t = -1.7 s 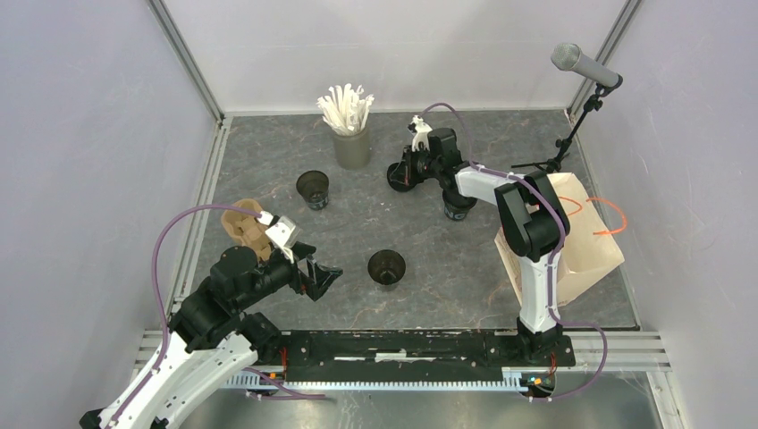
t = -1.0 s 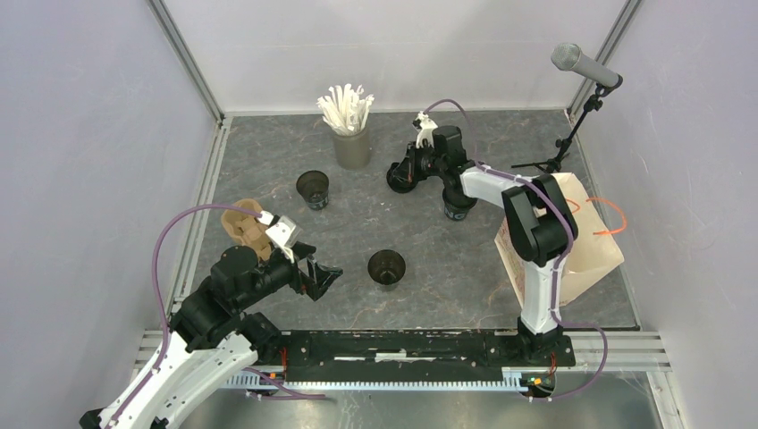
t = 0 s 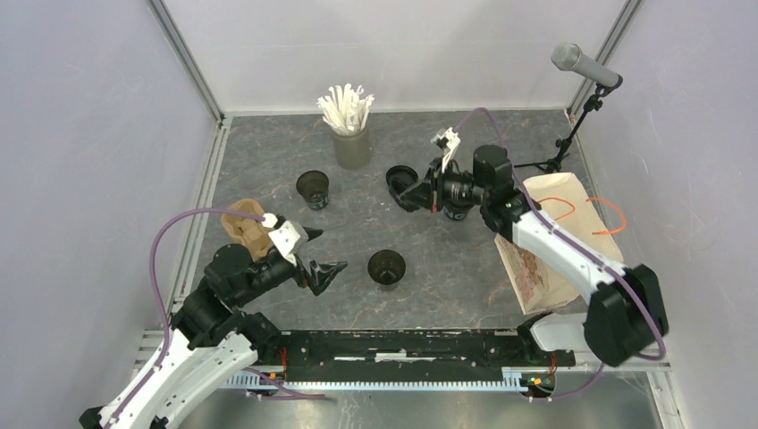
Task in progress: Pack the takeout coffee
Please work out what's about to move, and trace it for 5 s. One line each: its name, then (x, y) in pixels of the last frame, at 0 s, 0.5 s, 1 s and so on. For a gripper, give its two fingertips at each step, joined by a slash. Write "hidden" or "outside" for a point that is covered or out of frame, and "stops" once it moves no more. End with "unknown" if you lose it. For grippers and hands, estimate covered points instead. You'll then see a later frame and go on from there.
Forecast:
black plastic lid: (407, 197) (393, 239) (388, 250) (386, 256) (386, 258) (385, 255) (385, 259) stops
robot's left gripper: (325, 231)/(347, 260) (359, 226)/(363, 268) (378, 235)/(372, 276) (389, 250)/(381, 276) (388, 256)/(385, 268) (390, 253)/(391, 260) (384, 237)/(387, 241) (355, 232)/(370, 238) (360, 248)/(370, 252) (363, 251)/(372, 254) (365, 254)/(370, 256)
robot's right gripper: (401, 197)/(401, 197) (396, 250)/(396, 250) (395, 260)/(395, 260) (393, 263)/(393, 263) (393, 264)/(393, 264) (399, 254)/(403, 237) (411, 254)/(427, 213) (411, 249)/(430, 211) (413, 256)/(432, 221) stops

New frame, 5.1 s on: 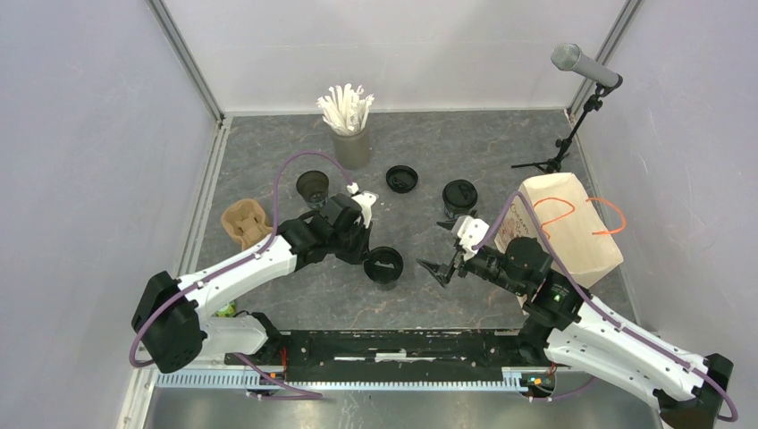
black plastic lid: (383, 263) (390, 256) (401, 245) (407, 239) (407, 241) (407, 243) (407, 243) (401, 248) (392, 256) (385, 262) (384, 263)
robot's left gripper: (368, 255)/(368, 255) (374, 246)/(374, 246) (380, 224)/(380, 224) (397, 235)/(397, 235) (397, 236)/(397, 236) (399, 237)/(399, 237) (400, 240)/(400, 240) (366, 223)/(381, 226) (323, 229)/(348, 227) (338, 252)/(353, 247) (348, 257)/(360, 253)
robot's right gripper: (416, 258)/(436, 223) (414, 255)/(434, 220) (419, 265)/(439, 223) (418, 271)/(441, 228) (409, 269)/(430, 225) (397, 268)/(419, 226) (396, 263)/(416, 227) (403, 249)/(423, 215) (390, 263)/(408, 237) (387, 273)/(405, 249) (380, 276)/(398, 253)

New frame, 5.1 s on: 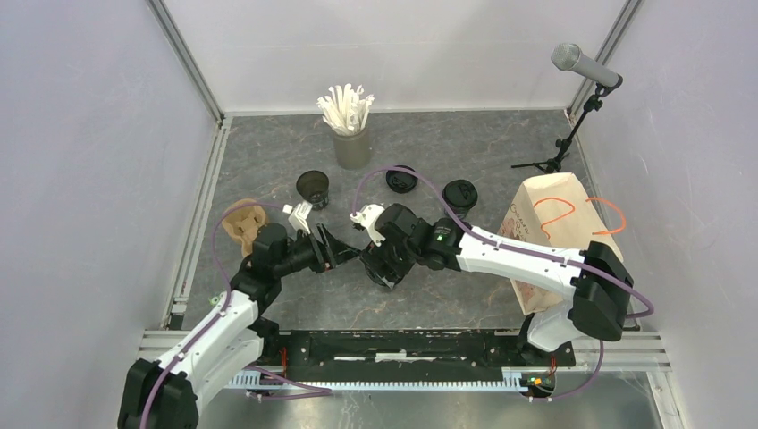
robot's left gripper: (349, 256)/(361, 252) (356, 258)/(363, 256) (357, 260)/(365, 258) (358, 263)/(365, 261) (361, 266)/(369, 263) (360, 266)/(372, 262) (361, 267)/(374, 265) (364, 265)/(372, 263) (369, 261)/(376, 260) stops
robot's right gripper: (380, 277)/(397, 253) (377, 274)/(395, 251) (382, 276)/(399, 252) (381, 278)/(398, 254) (379, 278)/(397, 251) (377, 276)/(395, 250) (383, 268)/(402, 241) (391, 259)/(405, 242) (395, 250)/(404, 240) (399, 249)/(403, 245) (400, 250)/(404, 246)

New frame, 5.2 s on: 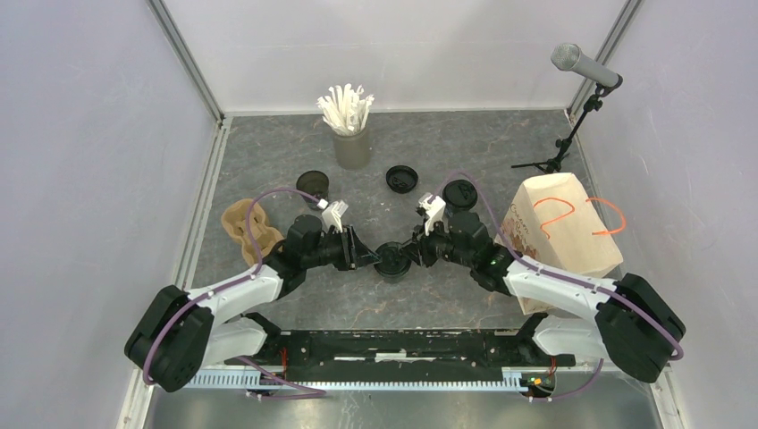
robot's left gripper: (373, 258)/(380, 258) (375, 258)/(381, 258) (374, 256)/(380, 256) (375, 255)/(382, 255) (379, 251)/(385, 252) (380, 252)/(391, 252) (383, 251)/(392, 252) stops
robot's right gripper: (401, 251)/(404, 247) (402, 251)/(405, 248) (401, 250)/(408, 245) (406, 252)/(413, 247) (407, 256)/(412, 252) (406, 256)/(414, 250) (412, 253)/(423, 243) (413, 271)/(422, 264) (411, 271)/(419, 266) (418, 278)/(425, 276) (419, 272)/(428, 268)

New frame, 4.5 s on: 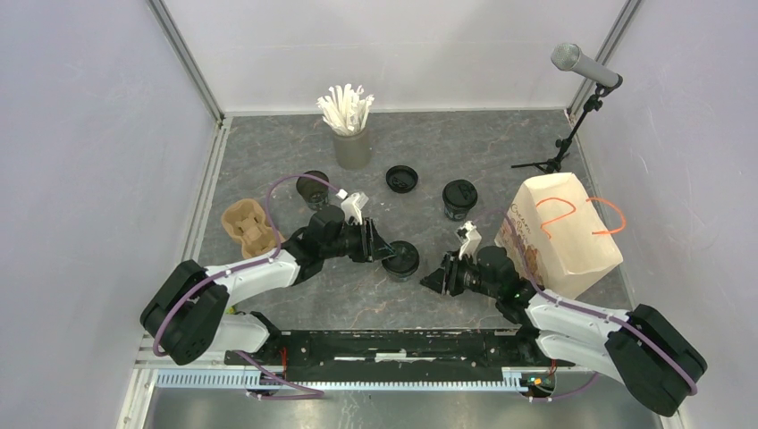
black plastic lid: (400, 257) (401, 257) (402, 257) (403, 256) (404, 256) (404, 254) (406, 258) (408, 255) (411, 251) (414, 246) (420, 238)
black coffee cup: (400, 261) (401, 261) (402, 261) (403, 260) (404, 259) (404, 259) (406, 261) (408, 260) (410, 256) (412, 253) (417, 244)
robot's left gripper: (386, 252)/(394, 252) (388, 252)/(396, 252) (389, 252)/(397, 253) (389, 251)/(396, 252) (391, 251)/(398, 251) (392, 249)/(398, 249) (393, 250)/(401, 251) (383, 234)/(407, 238) (339, 228)/(368, 236) (317, 240)/(347, 252) (312, 242)/(342, 255)
robot's right gripper: (420, 281)/(426, 279) (419, 271)/(427, 267) (410, 268)/(422, 265) (410, 264)/(418, 263) (413, 264)/(419, 263) (413, 262)/(419, 261) (413, 256)/(427, 252) (416, 240)/(430, 234) (406, 256)/(416, 249) (398, 253)/(418, 235) (405, 249)/(425, 229)

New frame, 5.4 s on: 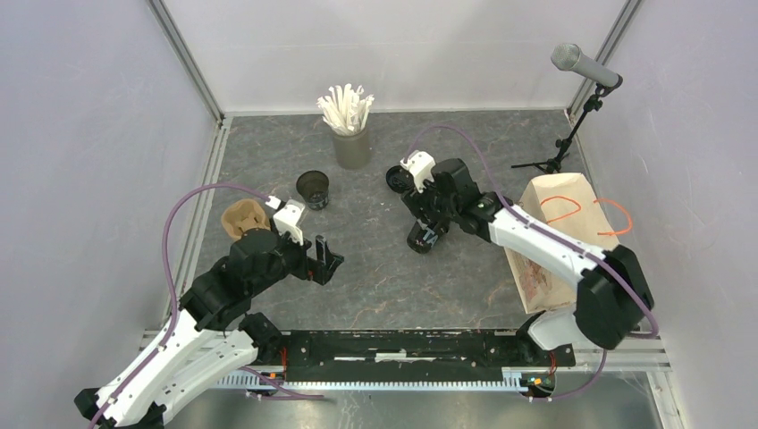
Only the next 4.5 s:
black plastic lid: (431, 216) (437, 218) (445, 232) (445, 232) (429, 217) (429, 214) (431, 214) (431, 209) stops
black coffee cup: (426, 229) (432, 231) (441, 243) (441, 242) (427, 226) (428, 221) (430, 221) (430, 217) stops
robot's left gripper: (313, 243)/(342, 256) (313, 243)/(342, 256) (313, 244)/(342, 256) (313, 243)/(342, 256) (286, 234)/(318, 243) (275, 232)/(308, 239) stops
robot's right gripper: (413, 213)/(431, 195) (423, 220)/(436, 206) (428, 222)/(433, 217) (433, 222)/(437, 218) (410, 206)/(414, 201) (409, 216)/(411, 212) (410, 216)/(412, 213) (412, 210)/(414, 206) (410, 207)/(415, 199) (403, 209)/(415, 192)

